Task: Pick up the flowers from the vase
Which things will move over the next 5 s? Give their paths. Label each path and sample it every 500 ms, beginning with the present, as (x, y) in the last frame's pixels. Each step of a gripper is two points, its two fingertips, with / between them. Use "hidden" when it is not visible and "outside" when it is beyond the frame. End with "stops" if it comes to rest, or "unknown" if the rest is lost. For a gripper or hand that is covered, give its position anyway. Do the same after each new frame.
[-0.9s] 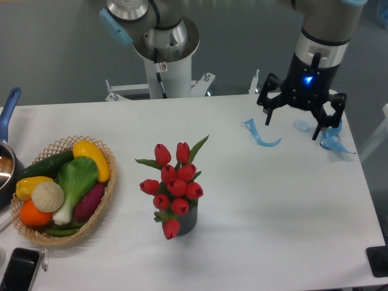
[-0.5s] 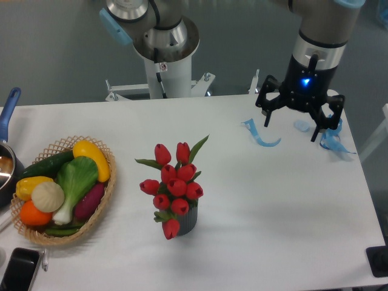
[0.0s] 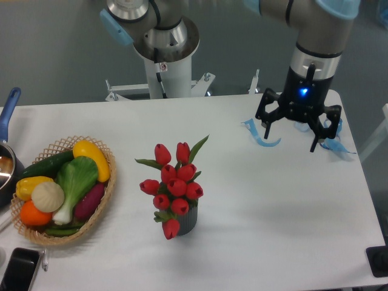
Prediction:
gripper: (309, 147)/(268, 135) (301, 161)/(262, 152) (270, 173)/(235, 158) (234, 180)/(201, 158) (222, 182)/(191, 159) (209, 187)/(180, 163) (197, 194)/(170, 169) (195, 199)/(169, 173) (197, 201)/(170, 175) (201, 203)/(174, 177) (200, 207)/(173, 180)

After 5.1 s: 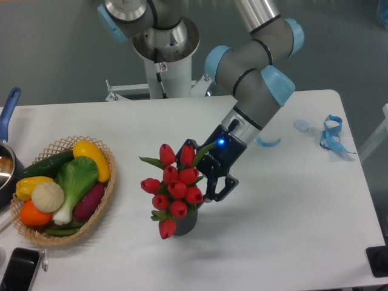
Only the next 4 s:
red tulip bouquet: (176, 187) (180, 190) (179, 186) (174, 174) (172, 163) (173, 154) (176, 139) (198, 125) (267, 136)
gripper: (197, 206)/(174, 183) (191, 202)/(176, 188) (191, 201)/(176, 187) (189, 188)/(172, 175) (188, 177)/(170, 163) (192, 172)/(172, 157) (187, 159)/(166, 144) (196, 144)/(174, 130) (277, 154)/(253, 143)

